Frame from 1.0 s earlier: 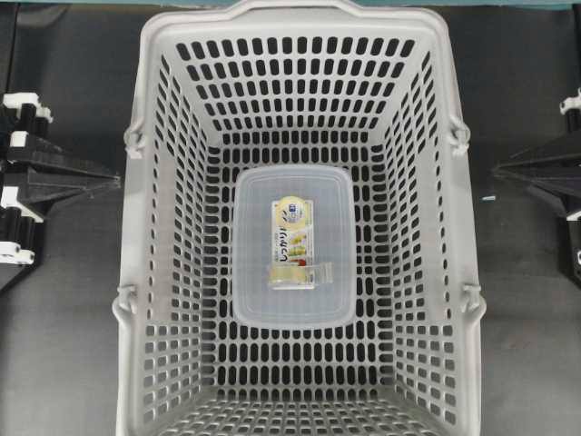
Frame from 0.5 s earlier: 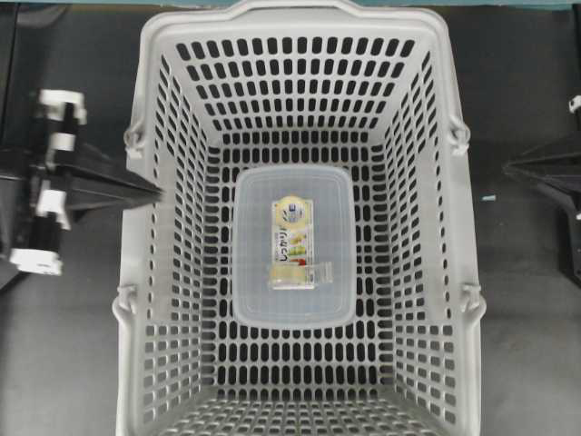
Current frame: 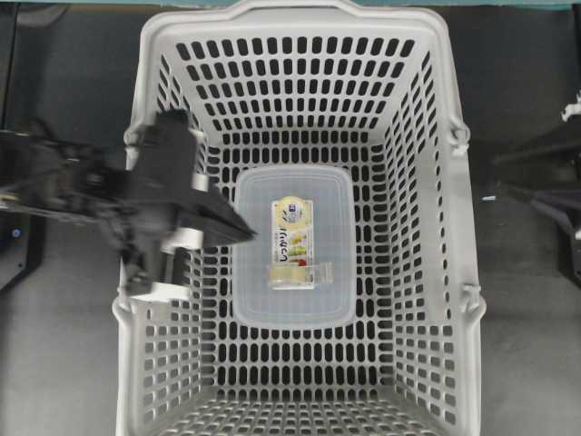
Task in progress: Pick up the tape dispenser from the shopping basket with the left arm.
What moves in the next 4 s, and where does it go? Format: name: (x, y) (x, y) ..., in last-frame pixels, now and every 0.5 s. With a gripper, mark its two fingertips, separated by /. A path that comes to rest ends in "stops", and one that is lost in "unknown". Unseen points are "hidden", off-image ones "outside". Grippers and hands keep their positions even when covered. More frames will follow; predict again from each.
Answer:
clear tape dispenser with yellowish tape: (300, 273) (300, 273) (300, 273) (303, 268) (303, 241) stops
left gripper: (254, 238)/(255, 233) (281, 283)/(285, 221) (291, 302)/(293, 245) (295, 280)/(296, 258) (293, 255)/(295, 227) stops
right gripper: (494, 160)/(497, 186) (488, 150)/(494, 201) (489, 150)/(496, 201) (492, 150)/(498, 201) stops

